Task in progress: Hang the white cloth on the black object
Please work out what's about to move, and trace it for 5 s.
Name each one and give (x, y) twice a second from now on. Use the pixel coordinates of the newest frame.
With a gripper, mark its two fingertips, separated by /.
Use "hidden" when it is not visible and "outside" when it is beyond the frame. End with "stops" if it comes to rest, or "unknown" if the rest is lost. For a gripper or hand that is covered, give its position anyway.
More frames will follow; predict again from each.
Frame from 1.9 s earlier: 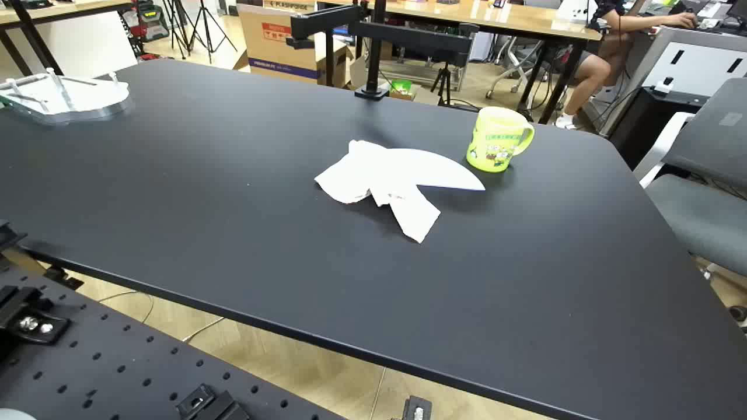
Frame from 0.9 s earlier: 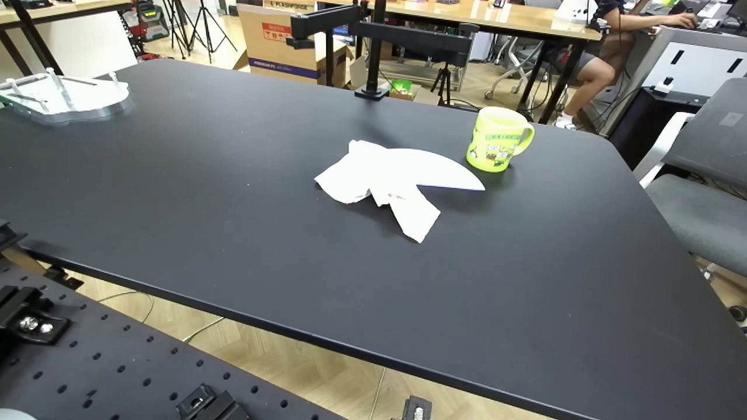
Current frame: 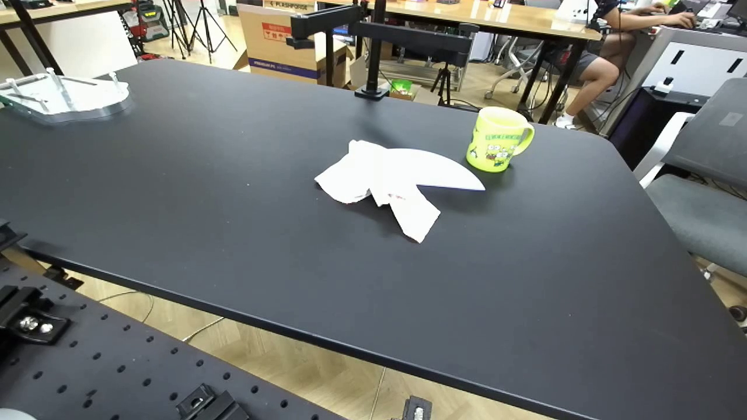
black two-finger gripper: outside outside outside outside outside outside (357, 89)/(451, 91) (353, 125)/(433, 123) (350, 162)/(415, 157) (357, 170)/(411, 163) (371, 172)/(403, 166)

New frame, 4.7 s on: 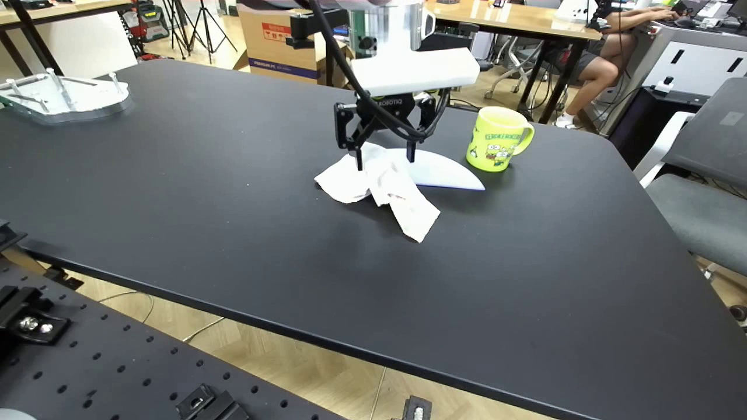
white patterned cloth: (377, 186) (378, 186) (381, 179) (376, 124) (358, 42) (340, 7) (322, 11) (307, 16) (296, 25) (282, 30) (289, 50)
black two-finger gripper: (361, 170)/(411, 162) (376, 173)/(399, 168) (391, 160)/(398, 158) (386, 88)/(393, 85) outside outside outside outside outside outside outside

